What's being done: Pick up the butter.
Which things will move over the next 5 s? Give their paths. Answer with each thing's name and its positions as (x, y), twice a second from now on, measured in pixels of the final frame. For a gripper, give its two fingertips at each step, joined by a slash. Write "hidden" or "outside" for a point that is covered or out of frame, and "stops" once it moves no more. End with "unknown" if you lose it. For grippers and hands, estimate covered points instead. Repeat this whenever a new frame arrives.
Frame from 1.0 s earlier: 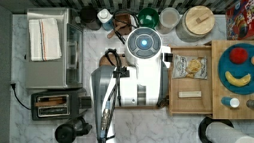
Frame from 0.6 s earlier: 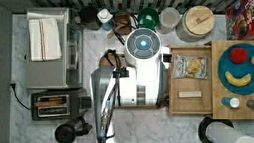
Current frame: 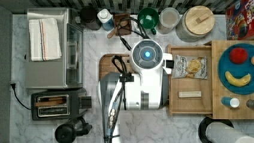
gripper: (145, 68)/(142, 65) (158, 78)/(156, 75) (178, 80)/(177, 77) (192, 86)/(190, 82) (201, 93)/(196, 78) (209, 96)/(204, 78) (198, 102)/(194, 86) (192, 102)/(189, 87) (193, 103)/(190, 90) (192, 98)/(191, 93) (192, 96)/(191, 93)

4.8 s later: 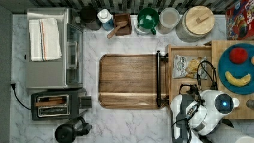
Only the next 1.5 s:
gripper: (192, 97)/(191, 94) (192, 94)/(191, 91) (189, 102)/(188, 99) (188, 102)/(188, 98)

